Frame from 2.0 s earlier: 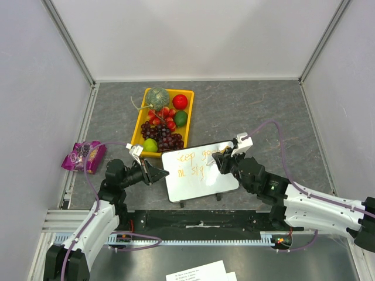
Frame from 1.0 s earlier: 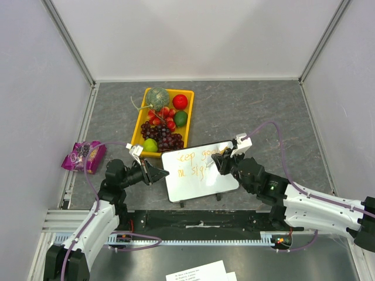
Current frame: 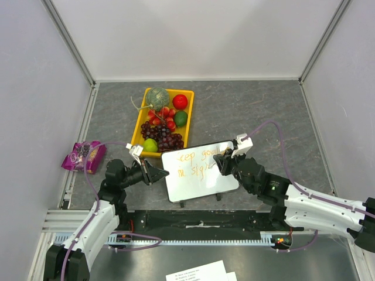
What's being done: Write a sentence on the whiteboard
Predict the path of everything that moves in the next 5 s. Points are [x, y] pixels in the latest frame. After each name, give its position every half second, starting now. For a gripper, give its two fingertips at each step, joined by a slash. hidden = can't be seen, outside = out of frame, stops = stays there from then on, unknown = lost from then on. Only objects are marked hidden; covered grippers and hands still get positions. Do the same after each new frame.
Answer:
white marker with orange cap: [219, 158] [218, 158] [217, 154] [216, 151] [216, 153] [216, 157] [217, 158] [223, 153] [222, 154] [220, 156] [220, 157]
robot's right gripper: [215, 155]/[217, 155] [216, 156]/[218, 156] [212, 148]/[214, 147] [213, 147]/[215, 147] [213, 150]/[214, 149] [212, 154]/[214, 153] [213, 156]/[215, 155] [219, 150]/[221, 149] [218, 151]/[220, 150] [216, 153]/[217, 153] [216, 153]/[218, 153]

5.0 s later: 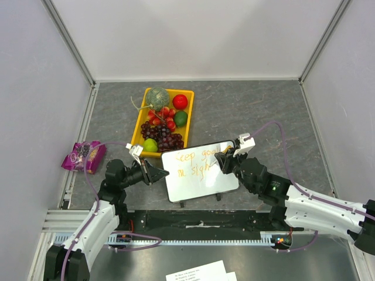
white marker with orange cap: [220, 157] [225, 155] [227, 154] [226, 154] [223, 152] [222, 154] [221, 158] [223, 159] [225, 159] [229, 157] [231, 154]
robot's right gripper: [217, 153]/[218, 153] [221, 152]/[223, 152] [223, 152]/[224, 151] [222, 151]/[224, 151] [218, 149]/[220, 149] [218, 151]/[220, 150] [218, 155]/[219, 154] [219, 157]/[221, 156] [221, 157]/[223, 157] [225, 153]/[226, 153] [227, 151]/[229, 150]

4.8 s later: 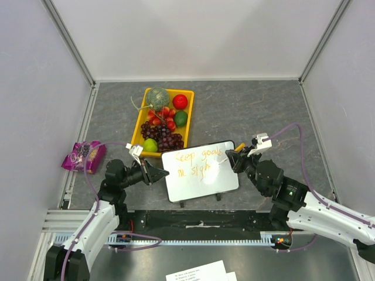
white marker with orange cap: [231, 154] [231, 155] [230, 156] [228, 157] [231, 155] [231, 155] [230, 155] [223, 155] [232, 155] [247, 149] [260, 143]
robot's right gripper: [227, 150]/[229, 150] [227, 152]/[229, 151] [225, 155]/[227, 154] [224, 154]/[225, 153] [226, 152]/[228, 152] [227, 151]/[229, 150] [225, 151]/[227, 151] [218, 152]/[220, 152] [226, 155]/[227, 155] [241, 150]/[242, 150] [256, 140]/[257, 140]

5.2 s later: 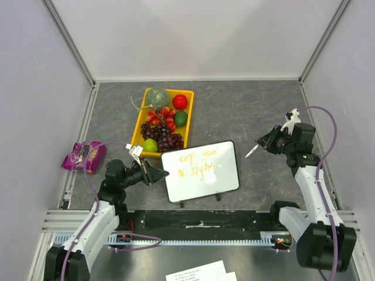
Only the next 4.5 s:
white marker with orange cap: [261, 144] [256, 155] [252, 158] [249, 156] [247, 154] stops
small whiteboard: [200, 171] [200, 171] [200, 171] [199, 171] [198, 171] [194, 166] stops
robot's left gripper: [168, 172]/[168, 172] [168, 172]/[168, 172] [168, 172]/[168, 172] [167, 172]/[167, 172] [165, 172]/[165, 172] [162, 171]/[162, 171] [153, 169]/[162, 166] [145, 162]/[155, 157] [136, 158]/[148, 150] [125, 147]/[139, 138]
robot's right gripper: [257, 140]/[258, 141] [254, 152]/[255, 152] [251, 151]/[258, 155] [249, 147]/[263, 155] [247, 147]/[260, 152] [240, 152]/[253, 155] [239, 153]/[252, 155] [240, 154]/[254, 157] [244, 151]/[260, 155] [258, 140]/[276, 145]

